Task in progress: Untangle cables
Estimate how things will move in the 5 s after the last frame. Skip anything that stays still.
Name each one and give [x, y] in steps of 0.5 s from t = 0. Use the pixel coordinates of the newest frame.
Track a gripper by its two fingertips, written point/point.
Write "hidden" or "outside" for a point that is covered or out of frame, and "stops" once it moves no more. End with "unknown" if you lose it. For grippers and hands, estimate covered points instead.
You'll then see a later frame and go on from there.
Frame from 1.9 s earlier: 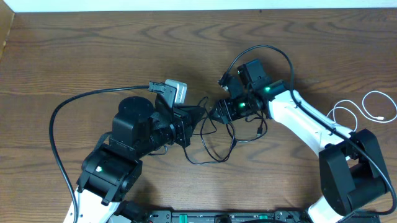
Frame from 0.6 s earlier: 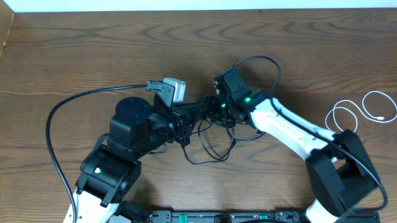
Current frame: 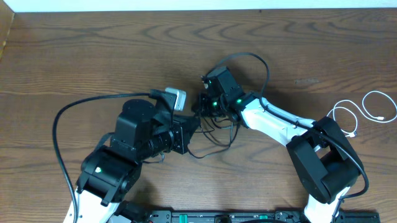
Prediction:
thick black USB cable: [220, 124] [206, 77] [228, 74] [261, 88] [295, 105] [319, 117] [321, 119] [315, 127] [312, 129] stops
thin black cable: [210, 134] [202, 104] [212, 92] [216, 90] [219, 103] [221, 112] [222, 114] stops
robot's left gripper: [199, 120]/[200, 120] [199, 132]/[200, 132] [200, 135]/[201, 135] [169, 142]/[170, 142] [147, 136]/[148, 136] [129, 138]/[130, 137] [144, 134]/[145, 133] [153, 134]/[154, 133] [158, 132]/[159, 132] stops
robot's right gripper: [193, 108]/[193, 108] [201, 57]/[201, 57] [224, 62]/[224, 62] [307, 61]/[307, 61] [389, 86]/[389, 86] outside outside [354, 78]/[365, 86] [289, 97]/[300, 101] [263, 103]/[272, 106] [261, 101]/[269, 105]

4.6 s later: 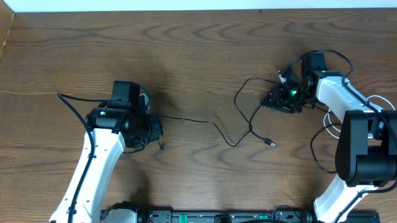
white cable: [358, 117] [358, 117] [359, 117] [355, 114] [349, 110] [350, 110] [355, 110] [358, 111] stops
thick black USB cable: [312, 129] [309, 130] [305, 131] [309, 115] [316, 88] [344, 100] [360, 110] [361, 111] [362, 111] stops
thin black cable: [225, 115] [225, 115] [225, 115] [228, 109] [233, 99] [226, 123] [241, 142] [241, 142] [242, 142] [245, 140] [251, 140]
robot's left gripper: [158, 132]/[159, 132] [158, 132]/[159, 132] [158, 132]/[159, 132] [158, 132]/[159, 132] [158, 132]/[159, 132] [159, 132]/[160, 132] [159, 132]/[160, 132] [159, 132]/[160, 132] [159, 128]/[160, 128] [166, 117]/[167, 116] [191, 112]/[192, 112]
robot's right gripper: [262, 103]/[270, 106] [261, 102]/[268, 105] [250, 105]/[251, 106] [249, 95]/[249, 95] [328, 43]/[328, 43] [377, 63]/[377, 63] outside outside [352, 85]/[361, 96] [303, 97]/[315, 104] [282, 103]/[295, 107]

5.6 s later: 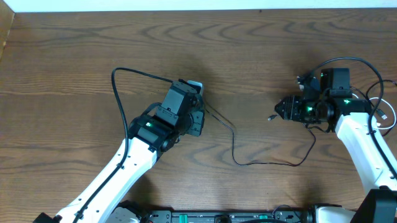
thin black cable: [256, 142] [256, 141] [252, 138] [249, 134] [241, 130] [232, 126] [222, 121] [226, 105] [247, 69] [318, 54] [374, 70]
robot's left gripper: [197, 113]/[198, 113] [193, 108]/[194, 109] [191, 108]/[192, 108] [196, 95]/[197, 96] [195, 85]/[196, 85] [197, 80]/[198, 80] [197, 74]/[198, 74] [195, 85]/[197, 85] [182, 124]/[199, 123] [179, 126]/[202, 123] [179, 125]/[202, 123]
robot's right gripper: [276, 108]/[289, 111] [266, 120]/[280, 121] [259, 125]/[273, 124] [256, 127]/[271, 123] [248, 123]/[262, 115] [241, 135]/[250, 124] [235, 151]/[242, 141] [231, 145]/[231, 145] [247, 78]/[247, 78] [361, 48]/[361, 48] outside

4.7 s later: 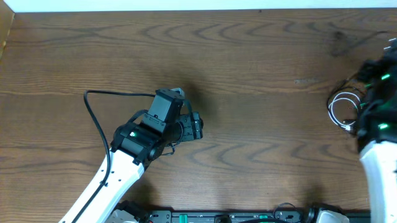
thin black cable: [363, 50] [382, 84] [384, 84] [386, 83] [386, 79] stops
robot's left gripper: [179, 125]/[202, 123] [179, 125]/[202, 123] [179, 125]/[202, 123] [187, 113]/[210, 112] [137, 144]/[162, 134] [127, 156]/[153, 144] [122, 160]/[151, 149] stops
robot's right gripper: [394, 50]/[394, 50] outside outside [316, 64]/[328, 68] [276, 106]/[301, 112] [274, 121]/[302, 123] [276, 122]/[308, 119] [280, 145]/[312, 143] [280, 147]/[312, 145] [287, 138]/[321, 135] [304, 137]/[344, 132]

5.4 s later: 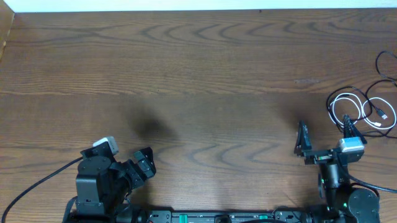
robot's left gripper: [122, 161]/[150, 149] [122, 161]/[150, 149] [122, 161]/[150, 149] [122, 161]/[150, 150] [121, 161]/[150, 150] [116, 139]/[148, 136] [121, 120]/[154, 126] [124, 122]/[157, 129] stops
robot's right gripper: [301, 121]/[342, 116] [296, 120]/[334, 116] [290, 127]/[325, 122] stops

